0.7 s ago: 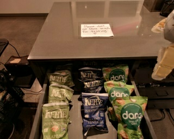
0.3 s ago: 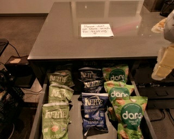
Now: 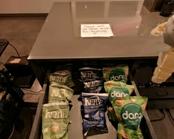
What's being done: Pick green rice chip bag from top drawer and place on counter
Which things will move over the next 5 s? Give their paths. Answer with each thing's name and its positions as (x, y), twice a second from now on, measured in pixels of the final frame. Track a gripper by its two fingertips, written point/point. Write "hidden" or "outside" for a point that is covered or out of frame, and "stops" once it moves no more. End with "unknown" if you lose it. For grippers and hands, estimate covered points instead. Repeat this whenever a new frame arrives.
white robot gripper with yellow fingers: (155, 82)/(151, 33) (152, 94)/(148, 48) (149, 104)/(145, 63) (147, 110)/(144, 71) (146, 116)/(143, 79) (145, 120)/(142, 85) (142, 122)/(139, 87) (139, 123)/(136, 89) (137, 124)/(134, 92) (136, 121)/(133, 95) (134, 113)/(132, 99)

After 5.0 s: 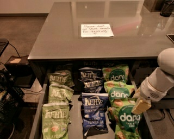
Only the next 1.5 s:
green Dang rice chip bag: (128, 121) (129, 116) (130, 112) (130, 109)
white robot gripper with yellow fingers: (134, 113)/(132, 99) (135, 107)/(134, 97) (136, 102)/(135, 95) (136, 99)/(136, 94)

